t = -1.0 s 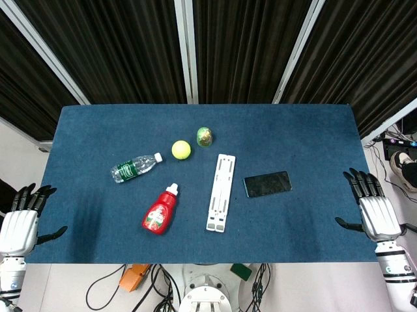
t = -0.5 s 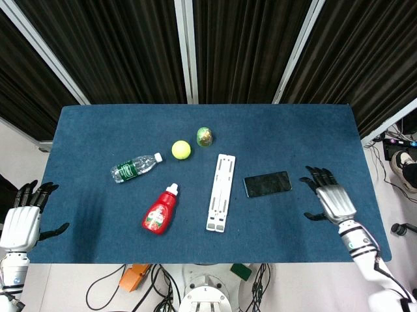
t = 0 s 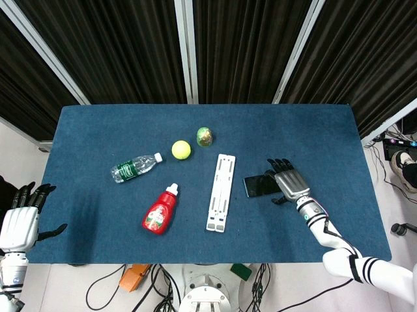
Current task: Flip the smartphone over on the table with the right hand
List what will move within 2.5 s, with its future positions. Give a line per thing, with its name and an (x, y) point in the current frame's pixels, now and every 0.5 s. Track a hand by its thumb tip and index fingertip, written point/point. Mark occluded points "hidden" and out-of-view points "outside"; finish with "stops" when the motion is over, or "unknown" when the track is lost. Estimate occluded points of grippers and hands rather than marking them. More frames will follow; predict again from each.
teal smartphone with black screen: (267, 184) (267, 184) (268, 183) (273, 183) (275, 182) (269, 179)
right robot hand: (272, 200)/(265, 173) (270, 195)/(263, 172) (270, 193)/(263, 174) (275, 189)/(267, 176) (278, 182)/(269, 168) (276, 174)/(265, 155)

